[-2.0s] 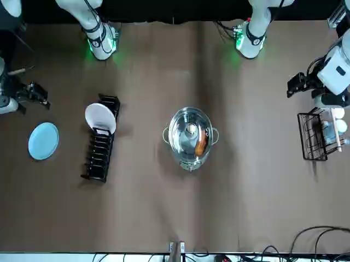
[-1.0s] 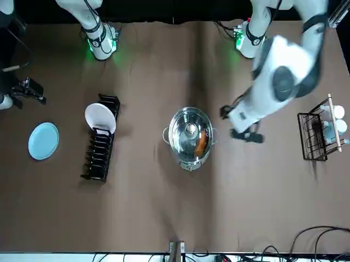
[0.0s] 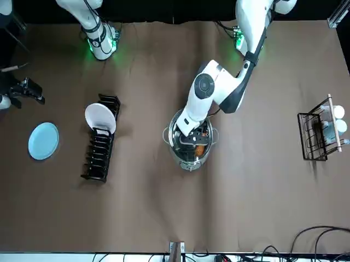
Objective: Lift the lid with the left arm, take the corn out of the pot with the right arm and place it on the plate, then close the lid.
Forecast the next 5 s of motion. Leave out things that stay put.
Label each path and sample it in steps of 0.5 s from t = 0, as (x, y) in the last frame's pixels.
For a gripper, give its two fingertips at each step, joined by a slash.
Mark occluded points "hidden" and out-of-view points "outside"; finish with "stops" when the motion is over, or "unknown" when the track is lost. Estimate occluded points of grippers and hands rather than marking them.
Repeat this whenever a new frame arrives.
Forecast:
glass pot lid: (190, 133) (190, 133) (190, 133) (190, 133) (190, 133) (191, 133) (207, 134) (226, 136) (246, 137) (261, 136) (268, 143)
left gripper: (44, 104)/(43, 100) (43, 105)/(41, 101) (38, 107)/(37, 103) (39, 107)/(38, 103) (43, 107)/(41, 103) (50, 107)/(48, 103) (64, 99)/(62, 95) (80, 90)/(78, 85) (103, 87)/(101, 82) (125, 117)/(124, 112) (124, 158)/(126, 153)
right gripper: (186, 131)/(196, 127) (186, 131)/(196, 128) (186, 131)/(196, 128) (188, 130)/(194, 128) (188, 130)/(194, 128) (189, 130)/(195, 128) (204, 132)/(207, 129) (223, 135)/(223, 130) (243, 135)/(242, 129) (258, 136)/(257, 130) (265, 143)/(265, 137)

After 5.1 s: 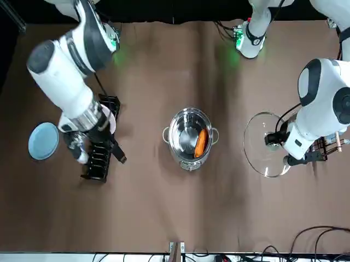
glass pot lid: (269, 145) (270, 146) (274, 146) stops
left gripper: (124, 163)/(125, 159) (153, 159)/(155, 154) (181, 145)/(184, 138) (194, 146)/(198, 136) (199, 146)/(204, 137) (196, 142)/(207, 139) (195, 142)/(206, 138) (195, 143)/(206, 139) stops
right gripper: (266, 145)/(266, 139) (268, 146)/(267, 140) (272, 146)/(272, 140) stops

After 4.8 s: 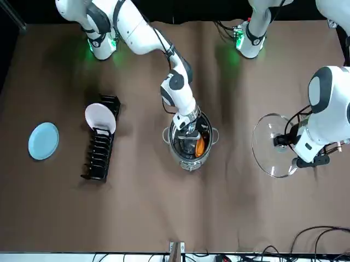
glass pot lid: (276, 146) (276, 146) (276, 146) (275, 145) (266, 144) (250, 142) (230, 141) (210, 139) (196, 135) (192, 133) (192, 133)
orange corn cob: (201, 143) (202, 143) (200, 142) (189, 141) (164, 129) (133, 125) (99, 133) (65, 141) (43, 143) (39, 141) (41, 144)
left gripper: (197, 142)/(206, 142) (198, 140)/(206, 140) (196, 138)/(204, 139) (185, 136)/(194, 137) (161, 123)/(170, 125) (132, 120)/(140, 121) (101, 130)/(105, 129) (69, 140)/(71, 137) (48, 143)/(48, 139) (44, 140)/(44, 137) (45, 143)/(45, 140)
right gripper: (275, 146)/(274, 140) (275, 146)/(274, 140) (275, 146)/(274, 140) (274, 146)/(273, 140) (264, 144)/(263, 138) (248, 142)/(248, 136) (228, 140)/(229, 134) (207, 137)/(209, 132) (193, 133)/(196, 128) (190, 130)/(193, 126) (190, 131)/(194, 126)

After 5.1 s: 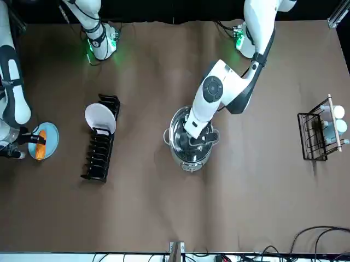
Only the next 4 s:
left gripper: (45, 144)/(45, 141) (44, 141)/(44, 138) (43, 141)/(43, 137) (42, 140)/(42, 137) (41, 128)/(41, 124) (41, 106)/(41, 102) (42, 82)/(41, 77) (51, 74)/(50, 70) (54, 81)/(52, 77)
right gripper: (190, 132)/(194, 127) (189, 132)/(194, 127) (189, 133)/(195, 127) (189, 133)/(196, 127) (206, 127)/(211, 120) (238, 115)/(239, 109) (265, 104)/(264, 98) (291, 106)/(289, 101) (297, 99)/(296, 93)

